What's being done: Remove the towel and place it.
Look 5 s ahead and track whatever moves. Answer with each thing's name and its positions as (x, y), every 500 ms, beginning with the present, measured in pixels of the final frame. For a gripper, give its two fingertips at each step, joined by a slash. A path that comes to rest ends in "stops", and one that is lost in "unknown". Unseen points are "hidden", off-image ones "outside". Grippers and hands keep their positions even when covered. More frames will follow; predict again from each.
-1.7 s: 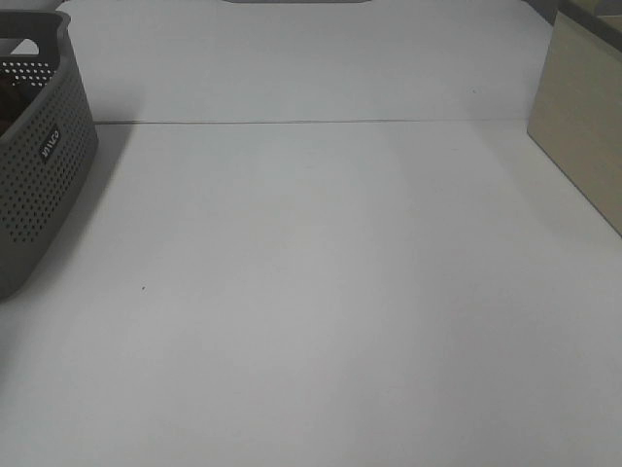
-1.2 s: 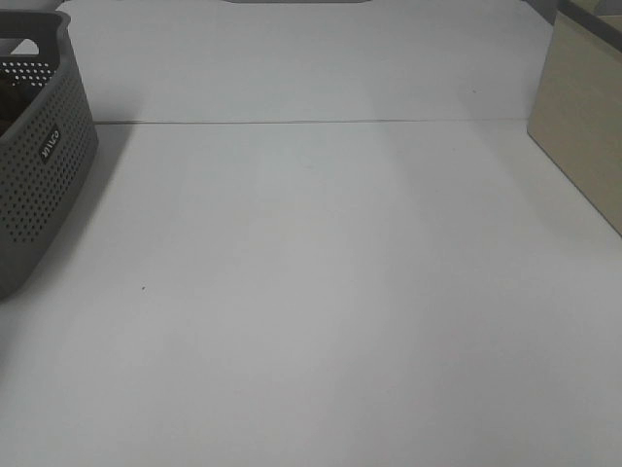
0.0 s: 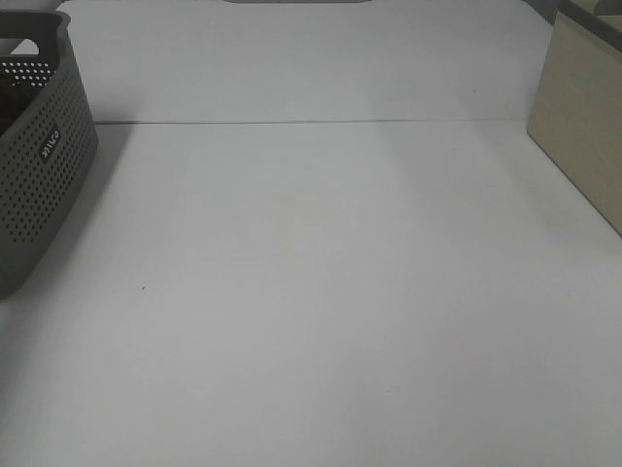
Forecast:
brown towel: (8, 107) (10, 103) (74, 78) (112, 81) (129, 92) (139, 95) (137, 93) (145, 91) (153, 90) (161, 88) (154, 88)
right gripper: outside outside outside outside (402, 110)/(431, 57) (260, 119)/(264, 69) (226, 159)/(224, 99) (243, 155)/(237, 103) (253, 130)/(250, 87) (264, 106)/(262, 70) (255, 125)/(253, 86)

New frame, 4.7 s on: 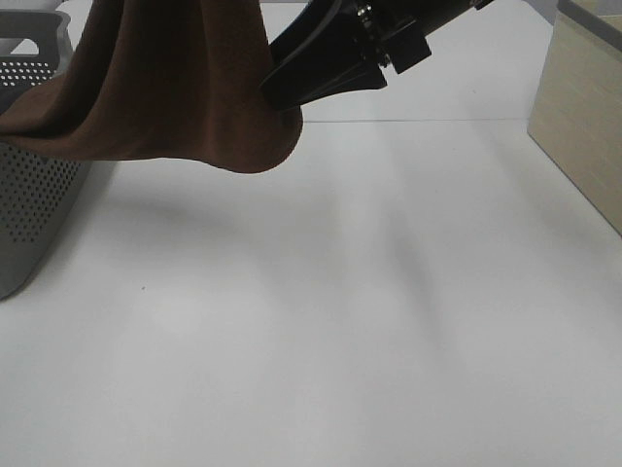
brown towel: (163, 88) (149, 88) (134, 88) (144, 87) (147, 93) (152, 92) (168, 85) (191, 67) (224, 65) (265, 82) (306, 99)
right gripper: (267, 97)/(266, 64) (248, 140)/(246, 97) (229, 182)/(225, 130) (219, 172)/(224, 135) (213, 149)/(218, 127) (222, 120)/(221, 109) (258, 109)/(256, 99) (333, 59)/(330, 50) outside outside outside

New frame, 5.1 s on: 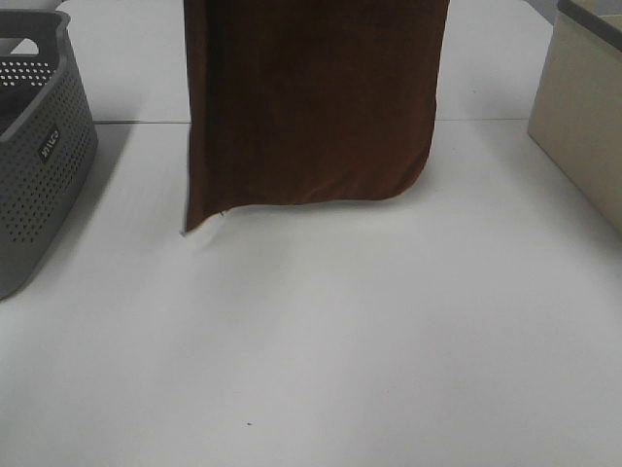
brown towel: (311, 101) (285, 75) (284, 69) (287, 68) (282, 70) (277, 71) (276, 72) (281, 74) (287, 75) (278, 76) (260, 88)

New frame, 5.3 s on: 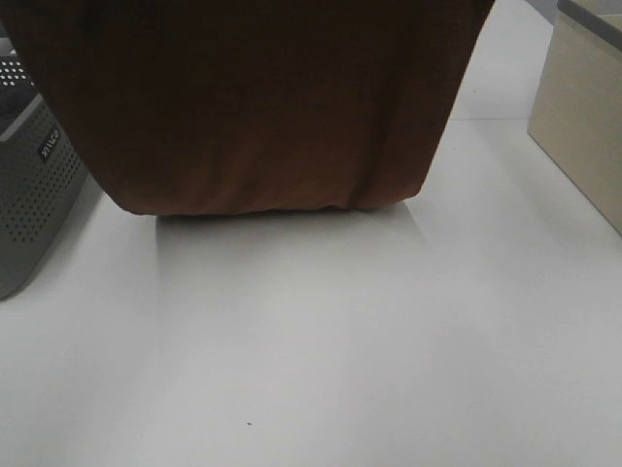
brown towel: (255, 99) (281, 142) (290, 214) (290, 302) (286, 329) stops
left gripper: outside (51, 144)/(62, 128) (44, 251)/(58, 234) (34, 412)/(51, 392) outside outside outside outside outside outside (144, 246)/(232, 258)
right gripper: outside (527, 91)/(536, 107) (538, 201)/(550, 219) (555, 367)/(570, 388) (538, 457)/(556, 465) outside outside outside outside outside (484, 169)/(545, 190)

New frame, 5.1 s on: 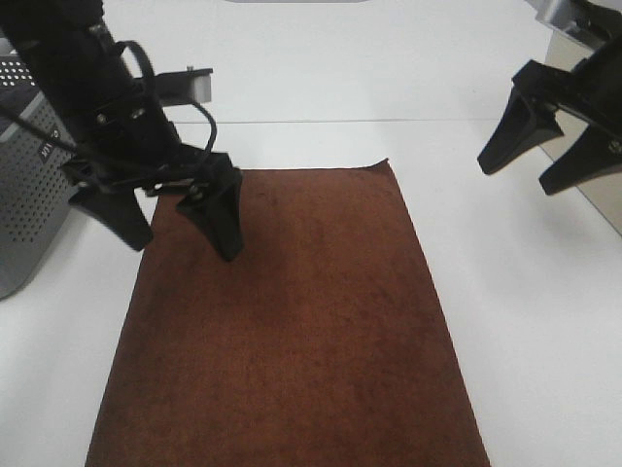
left gripper: (144, 246)/(232, 258) (170, 187)/(242, 184) (149, 171)/(216, 162) (126, 172)/(191, 160) (122, 185)/(185, 171) (141, 191)/(202, 178) (169, 195)/(230, 183) (178, 195)/(238, 185) (181, 196)/(232, 188) (187, 196)/(215, 194) (195, 198)/(202, 198)
right gripper: (484, 169)/(545, 190) (452, 107)/(511, 123) (438, 125)/(493, 137) (418, 146)/(473, 155) (398, 163)/(451, 169) (377, 172)/(431, 177) (354, 174)/(407, 178) (341, 176)/(392, 177) (354, 178)/(385, 176) (371, 180)/(377, 178) (373, 179)/(378, 177)

